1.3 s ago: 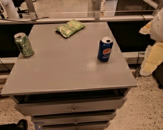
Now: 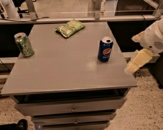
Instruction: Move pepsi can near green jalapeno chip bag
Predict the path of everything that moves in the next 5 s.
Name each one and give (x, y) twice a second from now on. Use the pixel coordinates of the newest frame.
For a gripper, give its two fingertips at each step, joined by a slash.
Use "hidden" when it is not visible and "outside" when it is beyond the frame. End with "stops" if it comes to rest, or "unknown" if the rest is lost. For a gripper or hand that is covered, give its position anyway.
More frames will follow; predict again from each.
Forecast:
blue pepsi can: (105, 49) (105, 49) (105, 49) (105, 49) (104, 47) (103, 42) (104, 37) (99, 36) (92, 32) (84, 29) (81, 24)
robot gripper: (127, 72)/(132, 39) (115, 66)/(125, 40) (106, 62)/(118, 42) (99, 59)/(109, 42) (96, 54)/(103, 42) (95, 46)/(100, 37) (95, 41)/(101, 32) (91, 39)/(96, 31) (85, 35)/(89, 27) (78, 32)/(82, 25) (75, 27)/(78, 20)

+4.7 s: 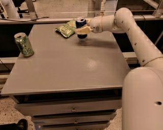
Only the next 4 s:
blue pepsi can: (81, 28) (81, 23) (79, 21) (80, 22) (80, 24) (80, 26) stops
robot gripper: (75, 31)/(79, 24) (74, 26)/(78, 19) (73, 24)/(77, 17) (74, 25)/(77, 19) (74, 27)/(78, 21) (73, 28)/(77, 22) (73, 29)/(77, 22) (76, 31)/(84, 20) (86, 30)/(96, 17)

